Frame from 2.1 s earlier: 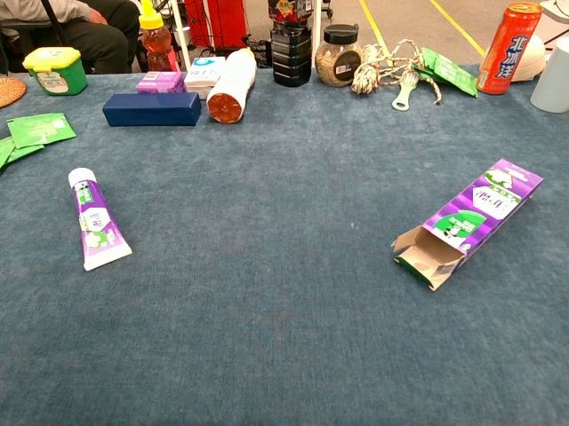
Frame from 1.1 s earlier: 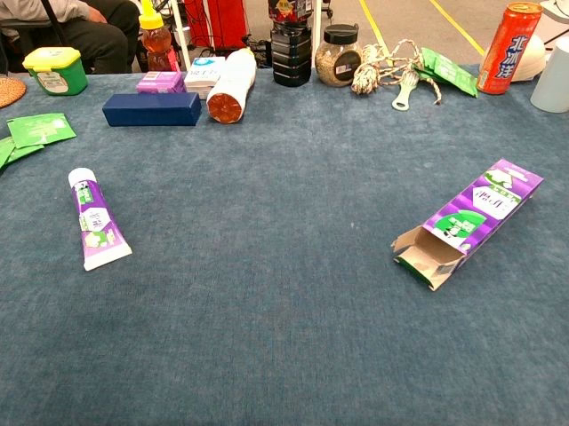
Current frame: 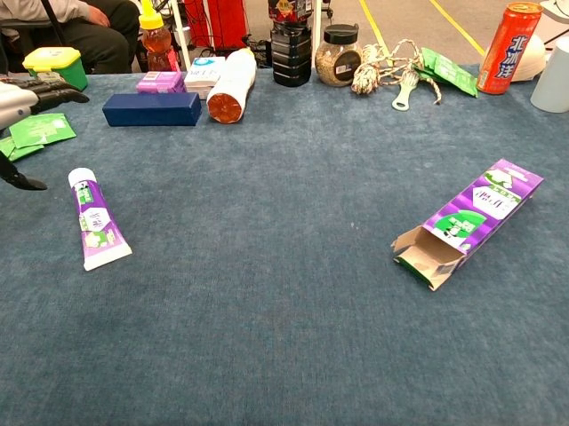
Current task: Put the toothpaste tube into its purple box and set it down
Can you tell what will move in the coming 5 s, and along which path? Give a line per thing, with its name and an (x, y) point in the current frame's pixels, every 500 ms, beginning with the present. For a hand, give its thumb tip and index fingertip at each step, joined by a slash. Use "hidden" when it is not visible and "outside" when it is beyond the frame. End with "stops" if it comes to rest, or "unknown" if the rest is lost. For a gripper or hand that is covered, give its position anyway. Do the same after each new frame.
purple toothpaste tube: (96, 219) (101, 218) (113, 216) (121, 217) (121, 217) (121, 217) (121, 217) (122, 214) (125, 207) (123, 186) (106, 135)
left robot hand: (47, 187)/(89, 99) (91, 187)/(128, 102) (153, 180)/(187, 97) (203, 192)/(244, 106) (183, 188)/(218, 94) (108, 232)/(147, 142) (99, 253)/(142, 176) (106, 244)/(138, 189) (105, 225)/(124, 193) (105, 201)/(119, 174) (84, 149)/(98, 122)

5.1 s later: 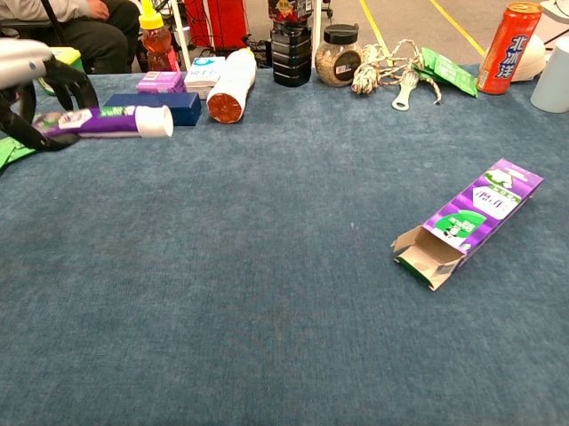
purple toothpaste tube: (101, 123) (34, 51) (11, 37) (8, 40) (32, 54) (98, 77) (171, 95) (185, 93) (196, 105) (214, 121) (221, 128)
purple toothpaste box: (474, 219) (474, 219) (477, 222) (476, 217) (464, 196) (438, 178) (402, 176) (391, 172) (385, 174) (375, 169) (365, 165)
left robot hand: (78, 138)/(93, 110) outside outside outside outside (69, 88)/(91, 57) (145, 105)/(168, 74) (159, 103)/(181, 73) (170, 115)/(190, 85) (190, 132)/(208, 103) (202, 141)/(219, 111)
right robot hand: outside (567, 209)/(486, 137) (557, 222)/(479, 168) (536, 226)/(475, 185) (507, 211)/(472, 165) (476, 201)/(450, 150) (440, 203)/(421, 151) (430, 201)/(412, 147) (425, 204)/(407, 149) (414, 200)/(398, 144) (405, 197)/(390, 141)

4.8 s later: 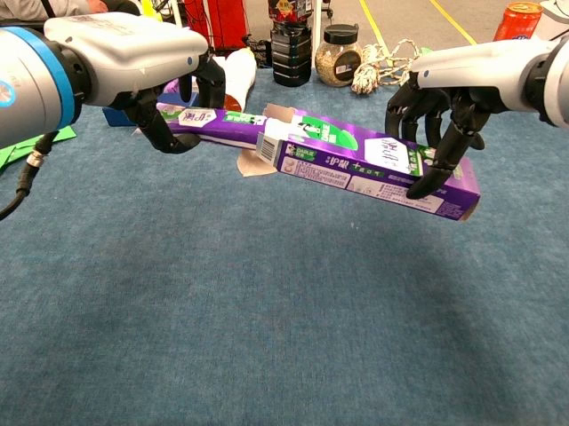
purple toothpaste tube: (220, 127) (224, 130) (249, 123) (270, 128) (286, 132) hidden hidden hidden hidden hidden hidden
purple toothpaste box: (367, 164) (360, 167) (359, 167) (352, 169) (352, 161) (363, 143) (366, 111) (390, 101) (436, 147) (447, 172) (448, 181)
left robot hand: (199, 139)/(217, 110) (206, 142)/(222, 112) (230, 136)/(244, 106) (249, 140)/(262, 109) (241, 128)/(258, 88) (180, 91)/(207, 10) (73, 23)/(98, 0) outside outside outside outside
right robot hand: (407, 195)/(392, 138) (401, 200)/(387, 144) (400, 202)/(385, 144) (394, 203)/(380, 146) (392, 195)/(380, 139) (401, 179)/(391, 123) (403, 152)/(398, 95) (424, 145)/(420, 89) (465, 173)/(453, 126) (483, 190)/(454, 132) (493, 193)/(445, 112)

